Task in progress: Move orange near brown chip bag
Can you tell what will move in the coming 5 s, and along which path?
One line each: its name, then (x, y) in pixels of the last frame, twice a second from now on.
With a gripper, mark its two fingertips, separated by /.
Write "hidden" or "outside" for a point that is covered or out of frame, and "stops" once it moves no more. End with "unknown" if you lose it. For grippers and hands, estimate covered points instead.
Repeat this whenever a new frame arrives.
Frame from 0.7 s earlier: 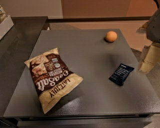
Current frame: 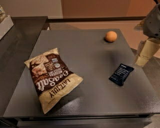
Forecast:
orange: (111, 37) (111, 37) (111, 37) (111, 37) (111, 37) (111, 37) (111, 37) (111, 37) (111, 36) (109, 37) (104, 39)
robot gripper: (137, 66)/(135, 29) (125, 56)/(129, 24) (116, 48)/(123, 24) (112, 44)/(118, 27) (110, 42)/(115, 29) (108, 41)/(113, 29) (107, 42)/(112, 30) (108, 41)/(111, 33) (109, 40)/(111, 33) (108, 41)/(109, 33) (104, 43)/(104, 35)

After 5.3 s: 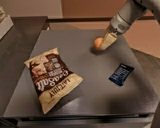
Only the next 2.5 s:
orange: (100, 44) (92, 53) (84, 60) (81, 60) (78, 60) (76, 59)
robot gripper: (101, 49)/(100, 40) (95, 58)/(91, 49) (86, 65)/(82, 55) (83, 65)/(79, 55) (80, 65)/(76, 55) (78, 64)/(74, 55)

